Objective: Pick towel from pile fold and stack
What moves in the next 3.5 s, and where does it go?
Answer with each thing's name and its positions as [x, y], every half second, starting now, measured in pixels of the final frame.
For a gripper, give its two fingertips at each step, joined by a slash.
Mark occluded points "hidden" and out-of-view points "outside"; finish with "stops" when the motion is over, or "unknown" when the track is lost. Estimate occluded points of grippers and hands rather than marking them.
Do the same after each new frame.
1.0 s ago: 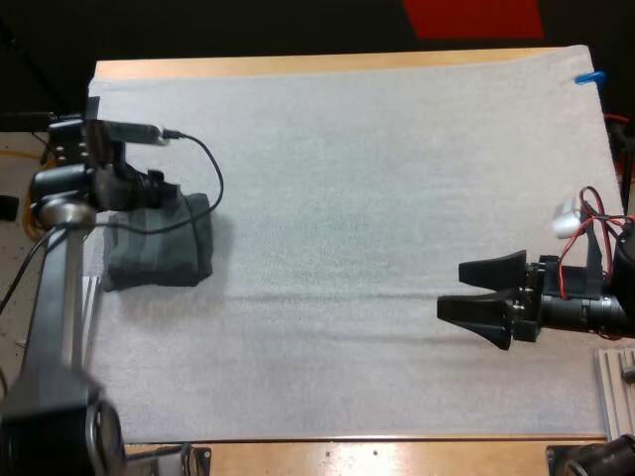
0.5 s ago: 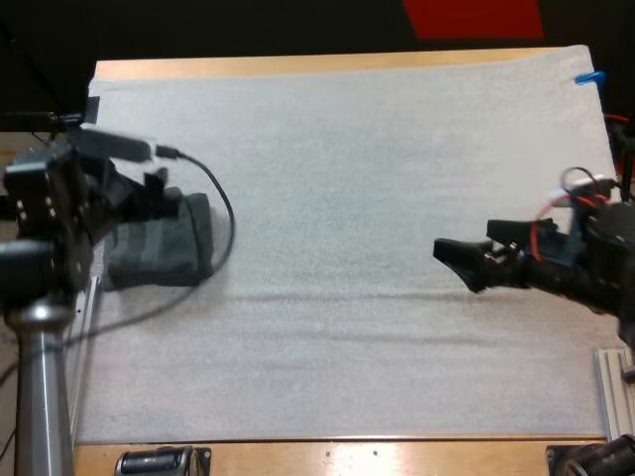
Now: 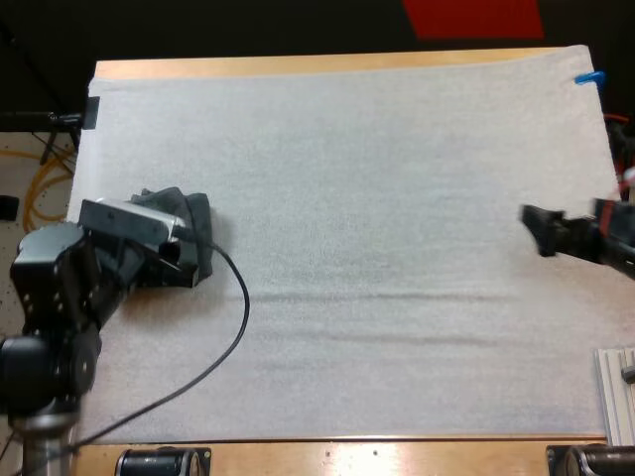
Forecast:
robot's left gripper: [127, 214]/[179, 220] [121, 259]/[177, 271] [123, 355]/[177, 365] [131, 366]/[183, 374] [139, 335]/[189, 342] stops
robot's right gripper: [524, 221]/[597, 192] [575, 276]/outside [567, 352]/outside [558, 354]/outside [546, 352]/[631, 324] stops

